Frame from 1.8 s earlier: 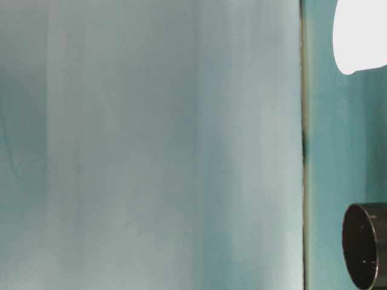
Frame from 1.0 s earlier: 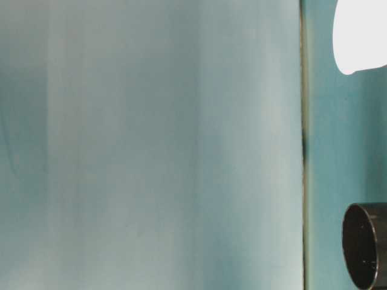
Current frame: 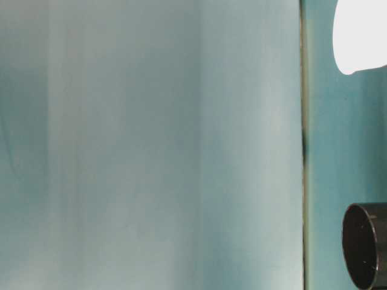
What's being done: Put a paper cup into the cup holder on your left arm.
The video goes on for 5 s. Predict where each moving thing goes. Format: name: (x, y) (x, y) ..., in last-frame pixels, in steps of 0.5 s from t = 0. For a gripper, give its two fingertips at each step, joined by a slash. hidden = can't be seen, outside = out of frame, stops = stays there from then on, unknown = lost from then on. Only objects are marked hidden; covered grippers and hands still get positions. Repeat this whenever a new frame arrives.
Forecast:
black mug-shaped cup holder: (369, 246) (369, 246) (369, 246) (368, 246) (358, 210) (347, 155) (348, 126) (356, 123) (364, 121) (367, 118) (368, 120)
left gripper: outside outside outside outside outside (326, 198)/(331, 203) (333, 169)/(338, 174) (348, 167)/(353, 171) (363, 164)/(368, 168) (375, 164)/(381, 167) (379, 168)/(385, 171)

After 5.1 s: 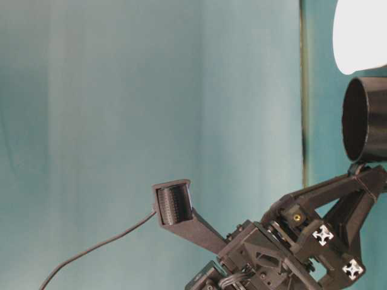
white paper cup: (362, 34) (362, 34) (362, 34) (362, 34) (362, 34) (362, 34) (362, 34) (362, 34) (363, 37) (313, 42) (291, 58)
left gripper: (380, 169)/(386, 172) (376, 173)/(386, 175) (371, 177)/(386, 179) (366, 183)/(385, 187) (334, 216)/(356, 225) (318, 247)/(340, 263) (320, 255)/(342, 272) (322, 255)/(345, 272) (325, 255)/(349, 273) stops
right gripper: outside outside outside outside (301, 11)/(312, 4) (334, 18)/(337, 12) (356, 33)/(353, 29) (368, 36)/(364, 33) (372, 40)/(370, 37) (294, 44)/(294, 41) (259, 58)/(260, 55)

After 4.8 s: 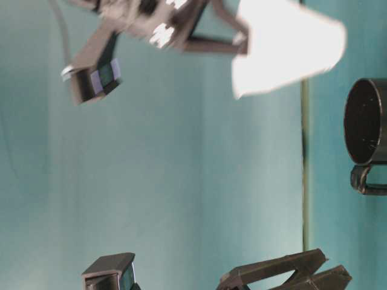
white paper cup: (283, 45) (303, 75) (323, 105) (337, 118) (347, 122) (350, 124) stops
left gripper: (325, 255)/(349, 273) (325, 255)/(349, 273) (326, 255)/(349, 272) (328, 255)/(351, 272) (329, 255)/(353, 271) (331, 254)/(355, 270) stops
right gripper: (248, 46)/(249, 42) (276, 76)/(276, 72) (303, 106)/(302, 102) (320, 121)/(318, 117) (331, 126)/(329, 121) (331, 128)/(327, 120) (323, 126)/(317, 115) (271, 101)/(273, 82) (253, 64)/(259, 51) (249, 46)/(258, 34) (253, 41)/(264, 25)

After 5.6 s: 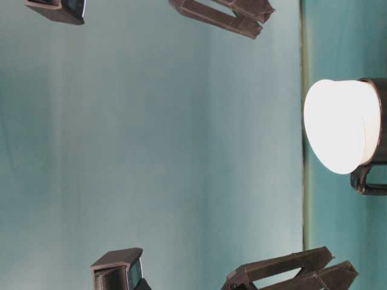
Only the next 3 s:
left gripper: (331, 253)/(355, 268) (331, 253)/(355, 268) (331, 253)/(355, 268) (331, 253)/(355, 268) (334, 254)/(356, 269) (336, 256)/(359, 272) (339, 259)/(363, 275)
right gripper: (259, 34)/(271, 15) (265, 30)/(278, 11) (266, 30)/(280, 10) (263, 33)/(277, 13) (263, 33)/(277, 13) (269, 27)/(283, 8) (276, 20)/(289, 3)

